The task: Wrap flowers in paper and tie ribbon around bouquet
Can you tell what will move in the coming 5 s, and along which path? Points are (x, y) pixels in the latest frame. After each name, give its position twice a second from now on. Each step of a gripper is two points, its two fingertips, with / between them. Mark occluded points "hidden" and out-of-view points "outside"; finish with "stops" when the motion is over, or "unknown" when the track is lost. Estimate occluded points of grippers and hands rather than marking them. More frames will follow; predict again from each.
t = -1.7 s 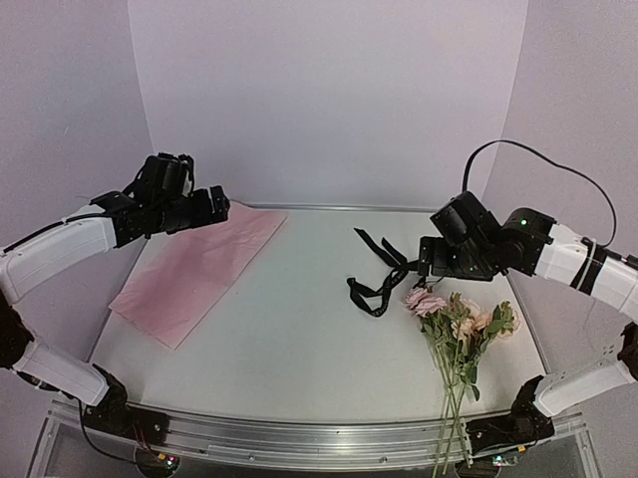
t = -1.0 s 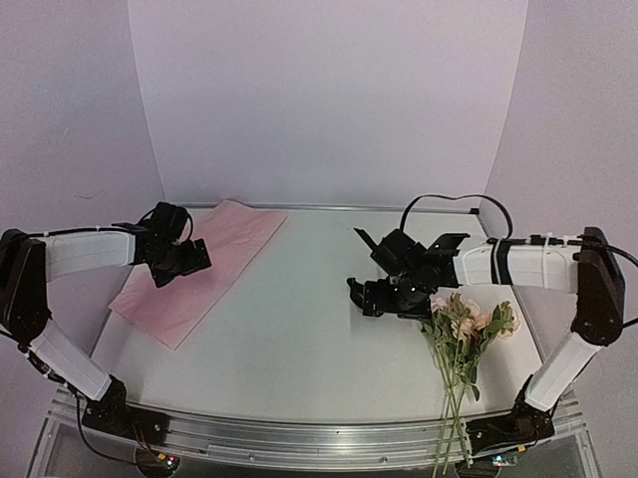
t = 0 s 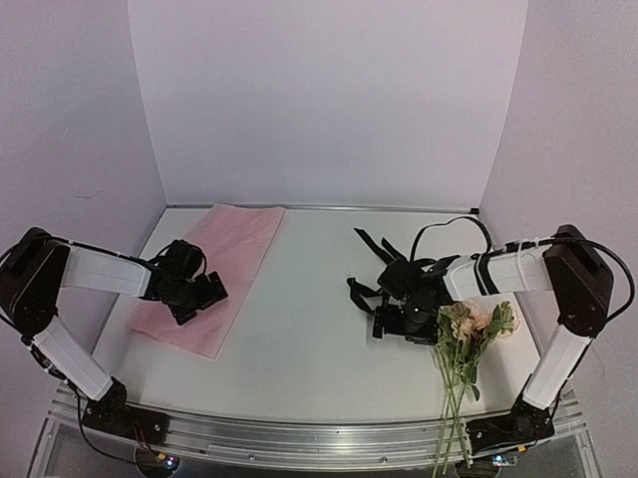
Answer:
pink wrapping paper: (208, 280) (210, 284) (211, 287) (212, 290) (212, 290) (212, 290) (215, 291) (220, 293) (221, 293) (224, 293) (242, 299)
black ribbon: (386, 274) (390, 273) (394, 273) (400, 271) (414, 264) (426, 257) stops
bunch of pink flowers: (460, 349) (468, 347) (476, 346) (481, 346) stops
left gripper: (225, 295)/(180, 323) (222, 294)/(175, 321) (218, 293)/(170, 320) (203, 282)/(157, 309) (190, 261)/(156, 285) (181, 242)/(158, 263) (185, 246)/(173, 258) (186, 251)/(182, 255) (190, 246)/(179, 257) (198, 247)/(183, 259) (209, 254)/(198, 263)
right gripper: (377, 337)/(415, 342) (360, 322)/(398, 327) (342, 307)/(381, 312) (331, 295)/(369, 300) (363, 275)/(393, 285) (389, 255)/(413, 270) (369, 250)/(398, 266) (346, 255)/(379, 271) (311, 271)/(342, 288) (290, 274)/(319, 293) (283, 269)/(310, 290)

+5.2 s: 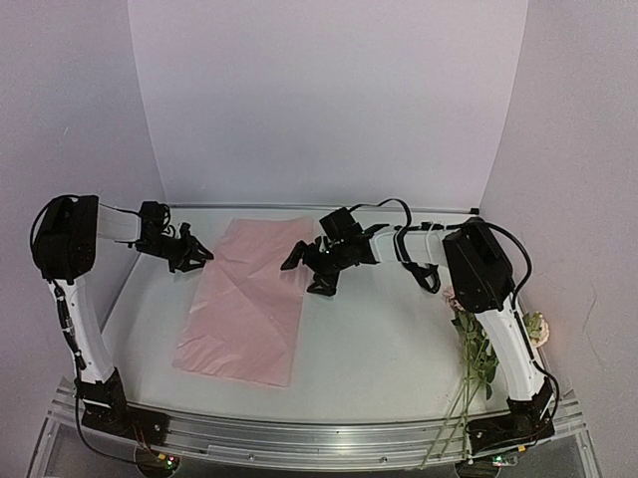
pink wrapping paper: (250, 302) (249, 303) (250, 297) (250, 292) (255, 291) (260, 301) (257, 313) (255, 319) (258, 318) (266, 315) (272, 314)
left gripper: (213, 257)/(204, 265) (214, 249)/(211, 252) (241, 239)/(238, 242) (267, 230)/(265, 233) (285, 225)/(283, 228) (291, 235)/(288, 238) (296, 249)/(294, 252) (299, 255)/(297, 258) (300, 252)/(295, 256) (293, 238)/(281, 249) (265, 222)/(250, 240)
right gripper: (281, 268)/(308, 290) (281, 268)/(308, 290) (288, 264)/(316, 286) (296, 260)/(323, 283) (299, 257)/(327, 277) (299, 246)/(329, 263) (300, 238)/(325, 252) (301, 237)/(315, 246) (304, 234)/(309, 238) (304, 226)/(306, 230) (290, 220)/(292, 224)

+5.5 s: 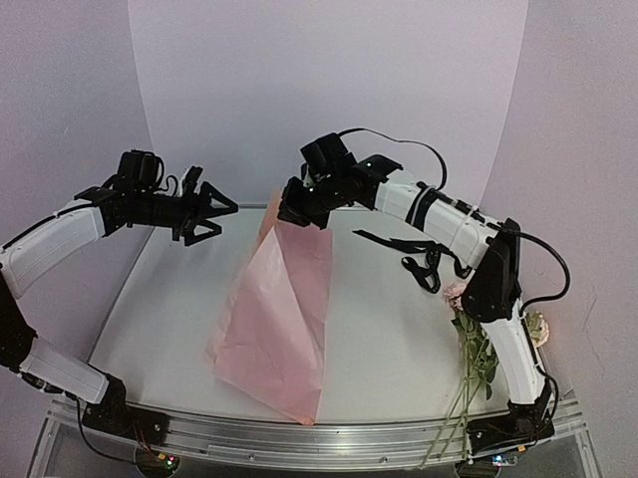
pink wrapping paper: (277, 314) (298, 316) (316, 320) (328, 319) (324, 318) (298, 318) stops
left gripper: (238, 208)/(221, 231) (244, 239)/(224, 258) (261, 271)/(242, 285) (282, 293)/(269, 307) (270, 309)/(256, 322) (228, 305)/(214, 319) (225, 288)/(211, 302) (221, 271)/(208, 285) (224, 261)/(208, 276) (229, 253)/(209, 270) (239, 243)/(217, 261)
right gripper: (278, 214)/(280, 218) (313, 215)/(315, 219) (382, 265)/(386, 269) (430, 287)/(434, 289) (436, 283)/(441, 285) (417, 293)/(423, 295) (408, 309)/(414, 312) (399, 325)/(406, 328) (404, 326)/(420, 330) (414, 320)/(443, 326) (428, 334)/(461, 345)

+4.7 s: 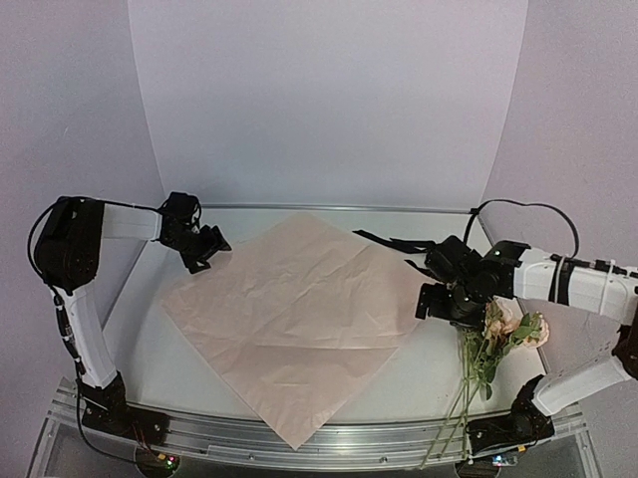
bunch of pink flowers: (481, 346) (481, 346) (481, 341) (467, 323) (405, 286) (343, 248) (300, 228) (292, 242) (288, 251) stops
left gripper: (231, 249)/(209, 267) (246, 238)/(224, 256) (254, 232)/(233, 252) (254, 237)/(233, 256) (252, 245)/(231, 264) (250, 253)/(229, 271) (249, 258)/(228, 276) (247, 258)/(226, 276) (245, 263)/(226, 281) (244, 278)/(227, 295) (240, 291)/(224, 308)
right gripper: (419, 318)/(454, 324) (435, 349)/(468, 363) (451, 363)/(475, 378) (451, 346)/(459, 351) (393, 309)/(400, 313) (336, 272)/(341, 275) (296, 247)/(303, 251) (291, 248)/(304, 256) (292, 259)/(311, 267) (302, 288)/(330, 291) (308, 304)/(337, 303)

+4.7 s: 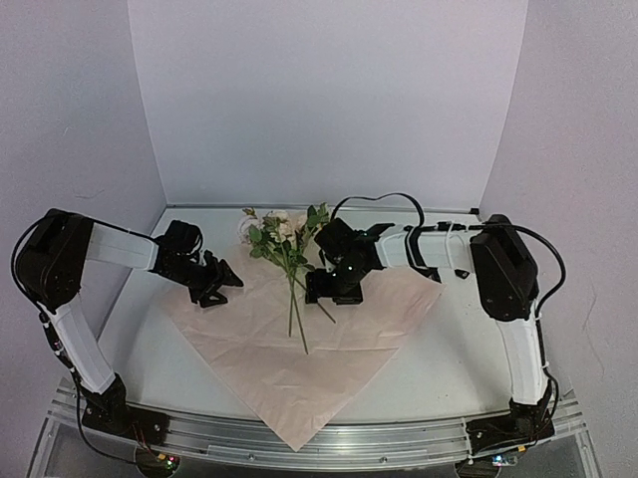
left gripper: (243, 285)/(227, 302) (238, 296)/(221, 313) (233, 307)/(215, 324) (228, 316)/(210, 333) stops
right gripper: (307, 302)/(339, 303) (308, 305)/(336, 304) (310, 309)/(333, 306) (310, 312)/(329, 307) (302, 315)/(326, 310) (295, 319)/(322, 312) (288, 322)/(319, 315) (293, 319)/(314, 315) (296, 318)/(308, 317) (290, 321)/(304, 321) (283, 320)/(303, 321)

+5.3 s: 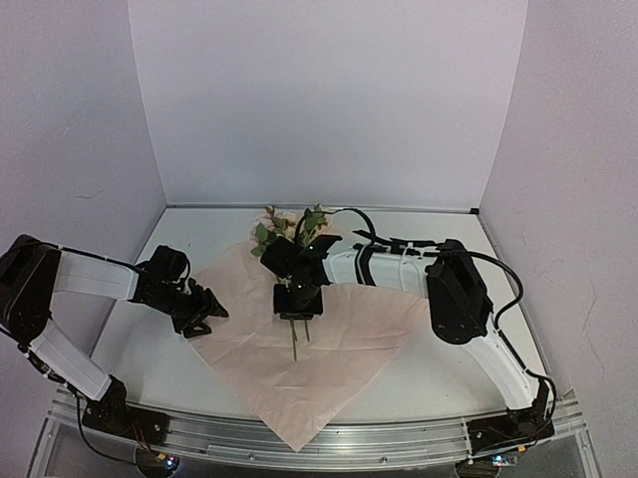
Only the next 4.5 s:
left gripper: (228, 316)/(210, 333) (228, 316)/(210, 333) (228, 316)/(210, 333) (228, 316)/(210, 333) (228, 317)/(210, 333) (228, 317)/(210, 334) (227, 316)/(208, 333) (215, 313)/(195, 334) (209, 321)/(188, 344) (215, 323)/(193, 343)
right gripper: (282, 318)/(300, 319) (281, 311)/(293, 314) (284, 307)/(296, 309) (287, 306)/(300, 308) (288, 302)/(302, 305) (290, 297)/(306, 300) (292, 292)/(312, 296) (321, 313)/(350, 320) (347, 357)/(378, 370) (338, 376)/(363, 395)

